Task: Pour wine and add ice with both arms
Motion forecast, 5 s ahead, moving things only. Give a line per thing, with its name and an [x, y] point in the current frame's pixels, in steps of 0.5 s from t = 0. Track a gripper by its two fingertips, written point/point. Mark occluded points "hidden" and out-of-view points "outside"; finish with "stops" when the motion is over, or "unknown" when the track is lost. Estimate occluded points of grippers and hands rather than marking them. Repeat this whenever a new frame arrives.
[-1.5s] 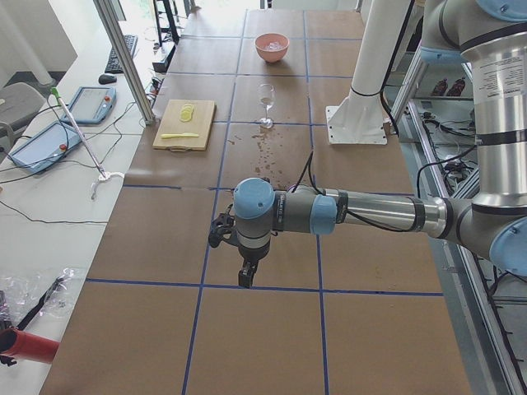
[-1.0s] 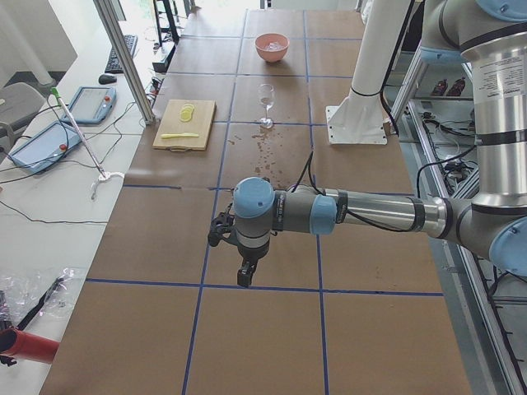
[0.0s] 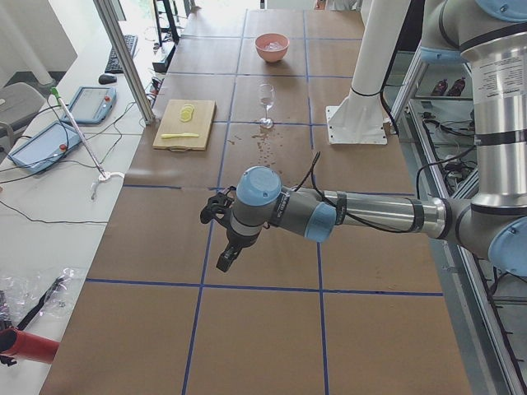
robot's left gripper: [224, 267]/[242, 243] [207, 242]/[229, 223] [210, 216]/[233, 199] [214, 191]/[234, 173] [220, 181]/[236, 164] [235, 178]/[247, 161] [251, 179]/[260, 162] [260, 189]/[267, 172] [262, 197]/[269, 181] [262, 201]/[268, 185] [261, 197]/[264, 189]

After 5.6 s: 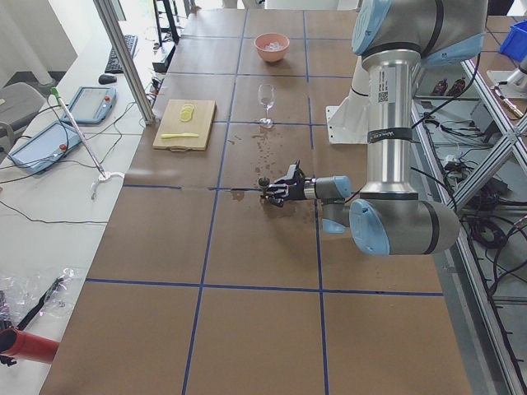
steel jigger: [263, 190] [263, 190] [263, 190] [263, 185] [263, 177] [263, 168] [262, 142] [260, 114] [260, 109] [259, 106] [258, 102]
robot's left gripper: [261, 197]/[263, 190] [261, 196]/[263, 189] [260, 196]/[263, 189] [260, 193]/[262, 189] [259, 189]/[261, 185] [259, 170]/[261, 166] [258, 138]/[260, 135] [257, 118]/[259, 116] [256, 109]/[258, 107] [255, 107]/[258, 106] [253, 105]/[256, 104]

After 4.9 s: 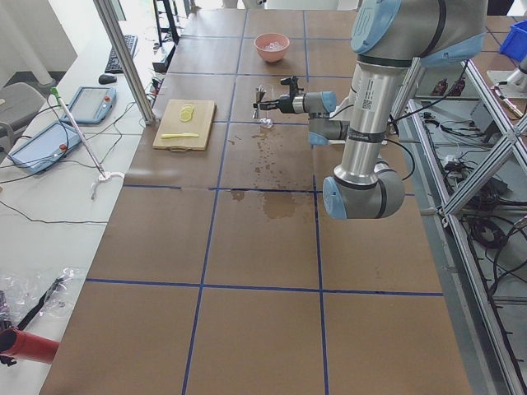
steel jigger: [259, 103] [257, 98] [256, 94] [255, 90] [255, 88] [254, 86] [254, 84] [255, 83] [255, 80] [255, 77] [255, 74]
robot's left gripper: [254, 107]/[256, 106] [253, 99]/[255, 99] [252, 95]/[254, 96] [252, 92]/[253, 93] [251, 90]/[253, 92] [251, 85]/[252, 89] [250, 85]/[251, 89] [250, 83]/[251, 87] [250, 82]/[251, 86] [250, 79]/[251, 83] [251, 72]/[252, 75]

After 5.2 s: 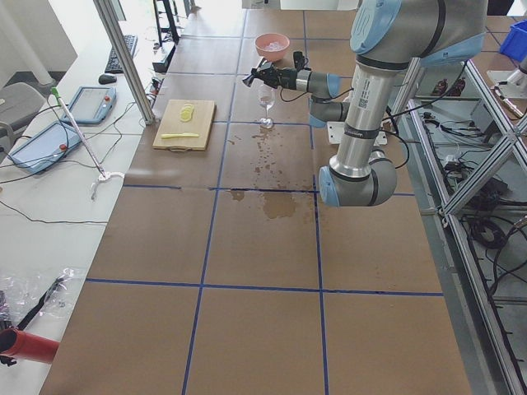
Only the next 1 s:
steel jigger: [255, 72] [258, 100] [261, 127]
robot's left gripper: [252, 74]/[253, 77] [254, 99]/[255, 102] [257, 127]/[259, 130]

